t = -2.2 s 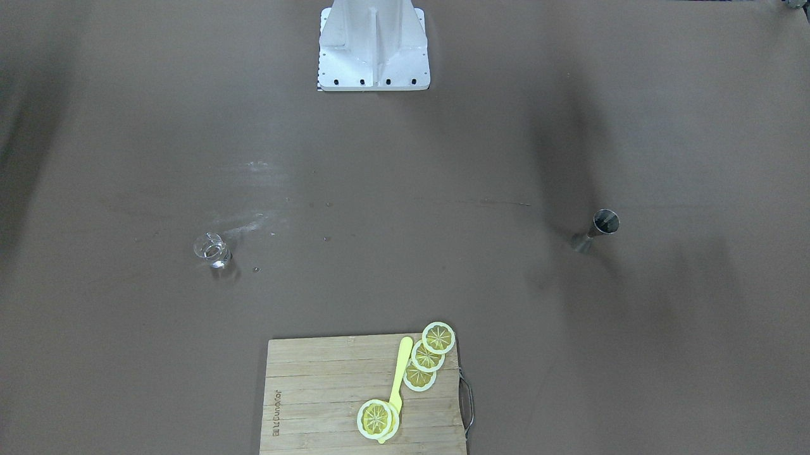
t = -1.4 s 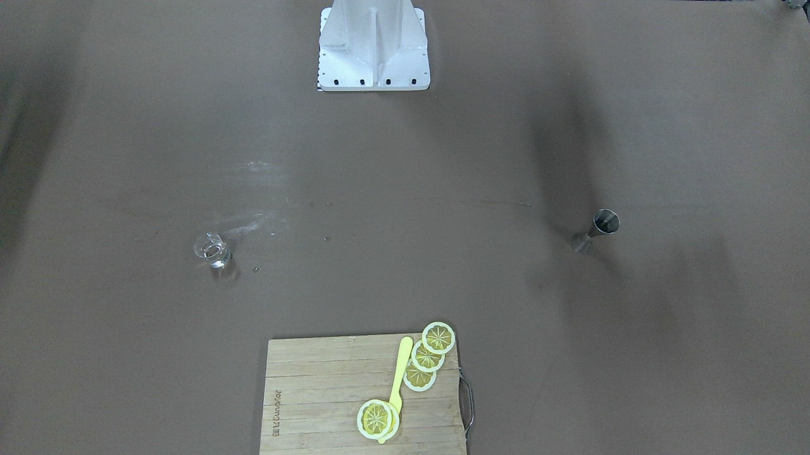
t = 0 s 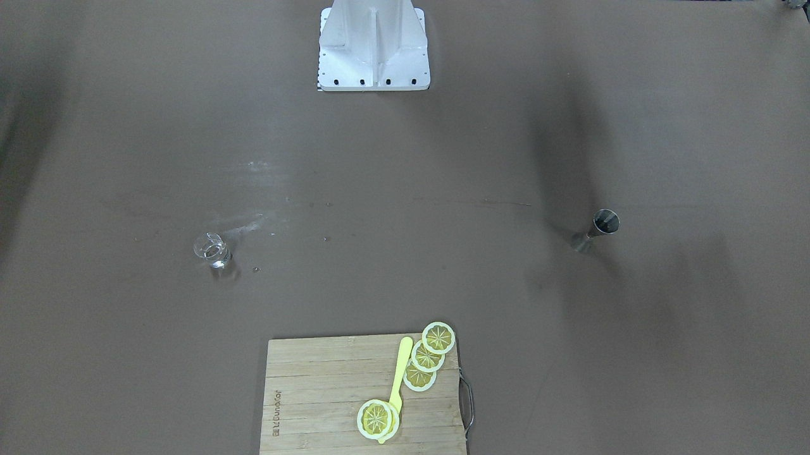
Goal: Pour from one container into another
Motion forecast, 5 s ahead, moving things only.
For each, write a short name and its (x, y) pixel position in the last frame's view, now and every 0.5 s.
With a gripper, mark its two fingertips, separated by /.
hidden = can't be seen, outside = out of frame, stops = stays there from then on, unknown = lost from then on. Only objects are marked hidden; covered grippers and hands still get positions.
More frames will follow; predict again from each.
robot's right gripper: outside outside outside outside outside (12, 239)/outside (65, 231)/(16, 275) (114, 214)/(78, 259) (142, 212)/(111, 254) (170, 202)/(149, 243) (173, 211)/(156, 254)

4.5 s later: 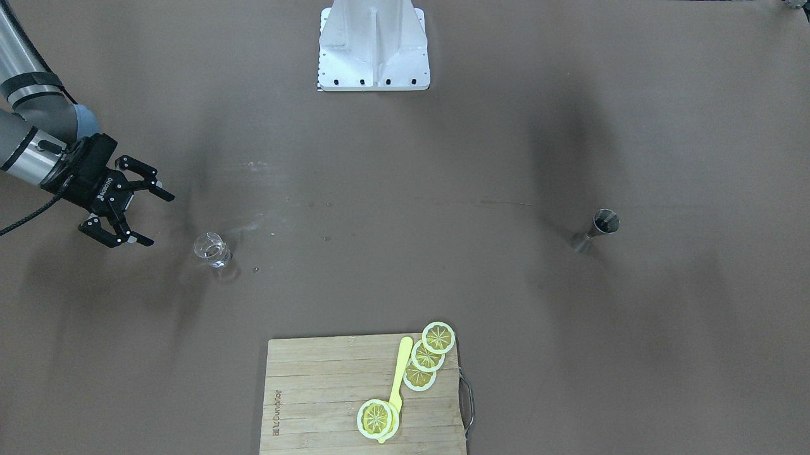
robot's left gripper: outside outside outside/(773, 184) (764, 174)/(714, 182) (669, 177)/(624, 183) (637, 158)/(592, 160) (621, 163)/(575, 163) (598, 162)/(556, 165) (620, 174)/(579, 180) (613, 192)/(573, 199) (614, 197)/(574, 205)
robot's right gripper: (171, 203)/(151, 243) (173, 211)/(155, 254) (171, 214)/(152, 257) (171, 213)/(152, 256) (174, 213)/(152, 257) (180, 217)/(156, 260) (208, 213)/(183, 254) (217, 213)/(192, 252) (217, 219)/(192, 257) (222, 228)/(198, 266) (226, 235)/(202, 272)

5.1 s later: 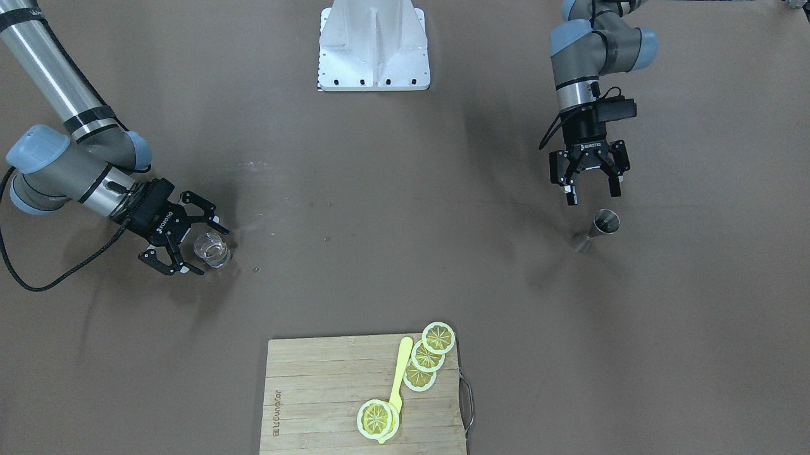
small clear glass cup: (214, 252) (214, 252) (214, 252) (213, 253) (212, 254) (211, 256) (196, 260) (191, 258) (201, 246) (211, 233) (228, 208)
robot's left gripper: (614, 198)/(574, 206) (610, 203)/(572, 209) (608, 211)/(570, 217) (610, 215)/(572, 222) (612, 222)/(574, 230) (616, 225)/(578, 233) (614, 231)/(580, 239) (615, 236)/(584, 244) (611, 242)/(586, 249) stops
robot's right gripper: (226, 236)/(203, 273) (226, 240)/(203, 275) (229, 244)/(207, 278) (228, 247)/(209, 277) (227, 251)/(212, 275) (227, 252)/(214, 273) (212, 258)/(197, 280) (205, 258)/(190, 281) (213, 252)/(199, 275) (229, 232)/(215, 256) (246, 203)/(235, 226)

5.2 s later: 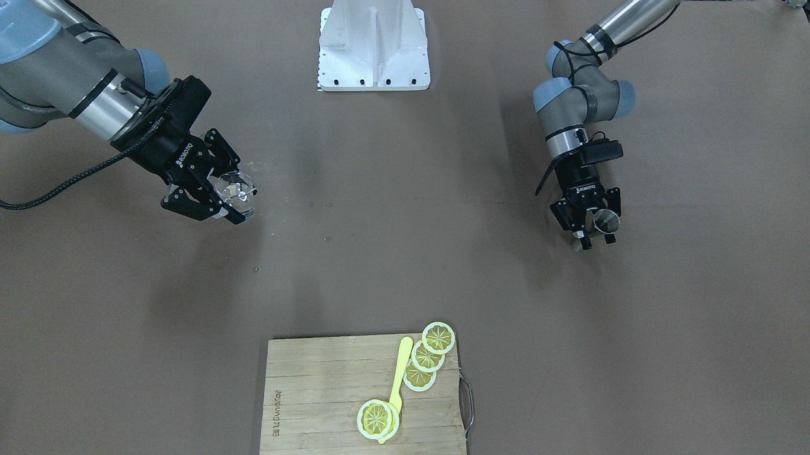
small clear glass cup: (235, 196) (242, 189) (246, 180) (248, 176) (248, 176) (248, 177) (246, 179) (240, 181) (234, 183) (235, 176) (238, 167)
steel double-cone jigger: (596, 230) (598, 230) (601, 227) (561, 224) (481, 222) (425, 211) (390, 193) (377, 176) (363, 158) (347, 147) (332, 138)
robot's left gripper: (610, 243)/(588, 249) (606, 245)/(593, 248) (609, 242)/(599, 244) (582, 245)/(571, 245) (496, 248)/(484, 246) (411, 233)/(400, 228) (386, 216)/(377, 209) (368, 185)/(360, 178) (358, 173)/(351, 166) (340, 164)/(334, 157) (325, 156)/(320, 149)
robot's right gripper: (252, 197)/(242, 220) (259, 191)/(249, 214) (264, 178)/(256, 202) (265, 175)/(257, 199) (264, 176)/(257, 200) (264, 177)/(256, 201) (262, 178)/(254, 202) (253, 182)/(244, 206) (251, 184)/(242, 207) (247, 188)/(237, 211) (250, 175)/(241, 196)

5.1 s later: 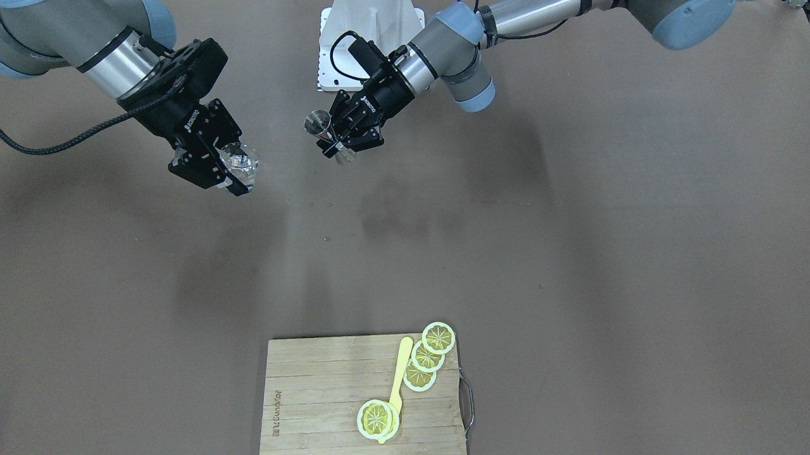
small clear glass cup: (238, 166) (251, 136) (259, 127) (269, 121) (281, 117) (287, 113) (285, 111) stops
robot's right gripper: (252, 170)/(244, 191) (262, 138)/(259, 159) (268, 126)/(268, 146) (274, 122)/(275, 143) (284, 119)/(285, 140) (291, 117)/(290, 138) (287, 114)/(286, 135) (278, 111)/(276, 133) stops

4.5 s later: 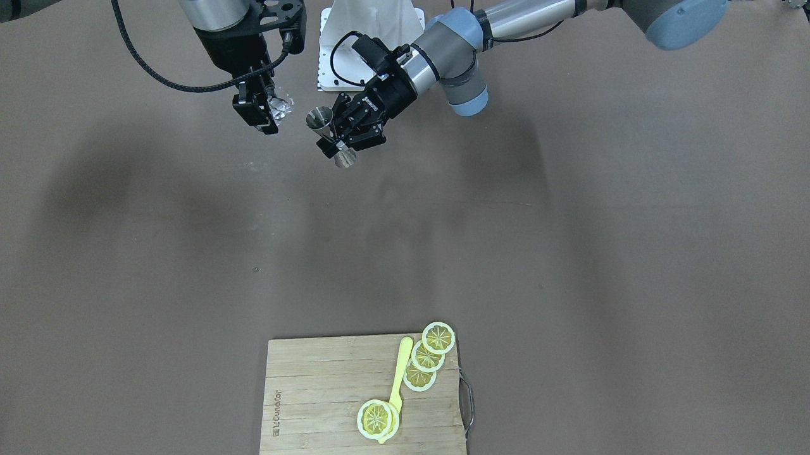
small clear glass cup: (278, 107) (281, 107) (284, 108) (288, 109) (292, 111) (296, 113) (292, 114) stops
robot's right gripper: (275, 111)/(273, 132) (278, 111)/(276, 131) (279, 112)/(276, 132) (283, 111)/(281, 131) (291, 111)/(287, 131) stops

